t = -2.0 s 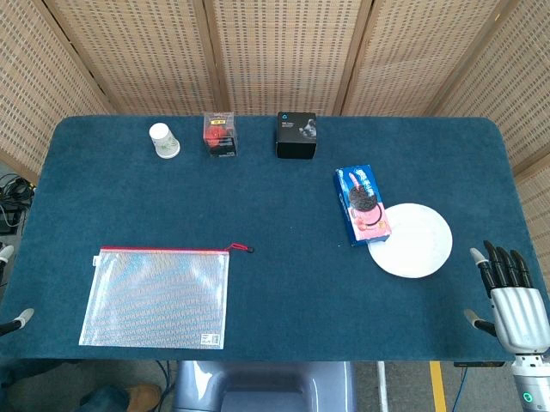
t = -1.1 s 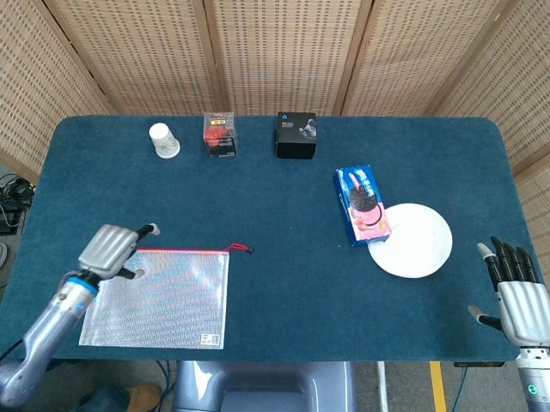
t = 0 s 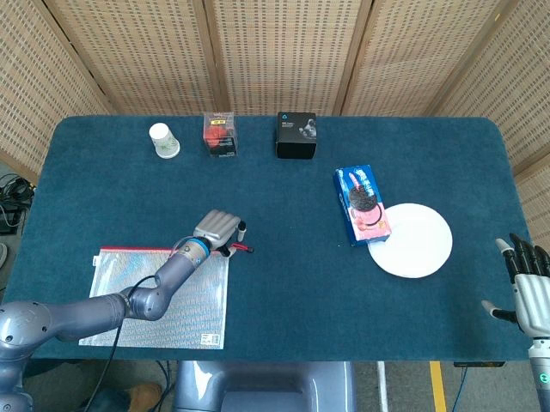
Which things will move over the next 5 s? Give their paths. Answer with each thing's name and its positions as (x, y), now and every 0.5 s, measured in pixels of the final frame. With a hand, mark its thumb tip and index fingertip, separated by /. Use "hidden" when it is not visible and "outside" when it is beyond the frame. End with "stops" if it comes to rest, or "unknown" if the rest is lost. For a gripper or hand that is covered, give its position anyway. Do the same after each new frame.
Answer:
clear mesh pouch with red zipper: (157, 297) (157, 297) (157, 297) (157, 297) (159, 297) (182, 284) (216, 269) (225, 263) (233, 260) (235, 260) (238, 259)
left robot hand: (234, 249)/(240, 239) (236, 252)/(243, 243) (238, 252)/(244, 244) (240, 252)/(244, 248) (240, 249)/(244, 245) (248, 228)/(253, 224) (272, 215)/(275, 210) (280, 209)/(284, 204) (285, 208)/(289, 204) (289, 209)/(292, 205) (290, 209)/(293, 205)
right robot hand: (484, 302)/(498, 240) (485, 302)/(499, 240) (486, 302)/(500, 240) (485, 303)/(499, 241) (483, 304)/(498, 241) (452, 282)/(462, 218) (388, 265)/(387, 217) (332, 263)/(327, 226) (307, 247)/(306, 217) (291, 239)/(294, 215) (284, 235)/(290, 214)

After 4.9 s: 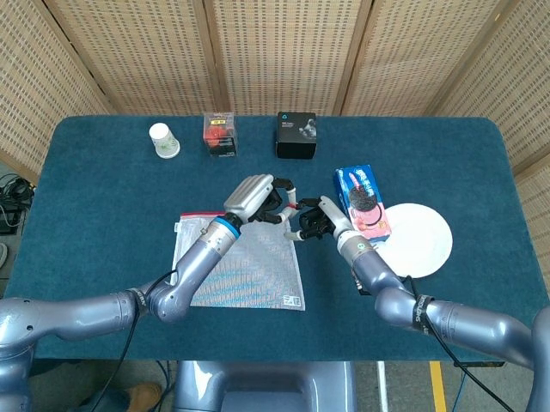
clear mesh pouch with red zipper: (237, 259) (241, 258) (241, 258) (242, 257) (244, 256) (246, 255) (254, 254) (257, 249) (260, 241) (265, 232) (272, 220)
left robot hand: (290, 209)/(293, 205) (291, 209)/(295, 204) (290, 211)/(294, 206) (290, 211)/(293, 206) (289, 210)/(292, 205) (286, 208)/(289, 203) (275, 202)/(278, 197) (262, 198)/(265, 192) (248, 195)/(250, 188) (229, 189)/(231, 183) (204, 181)/(206, 175)
right robot hand: (285, 235)/(290, 214) (280, 233)/(290, 215) (287, 226)/(290, 215) (288, 224)/(290, 215) (289, 222)/(290, 215) (289, 220)/(291, 213) (293, 214)/(294, 207) (297, 209)/(297, 201) (302, 202)/(303, 194) (312, 194)/(314, 185) (327, 186)/(329, 178)

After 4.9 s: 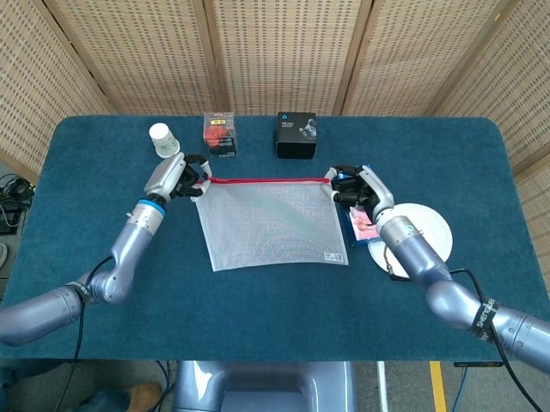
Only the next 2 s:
clear mesh pouch with red zipper: (271, 222) (278, 213) (277, 207) (271, 207) (271, 207)
left robot hand: (207, 183)/(210, 177) (191, 176)/(192, 170) (185, 173)/(179, 147) (152, 187)/(134, 128) (94, 207)/(74, 141)
right robot hand: (324, 186)/(327, 179) (339, 184)/(341, 175) (349, 189)/(359, 161) (379, 210)/(394, 150) (421, 228)/(426, 161)

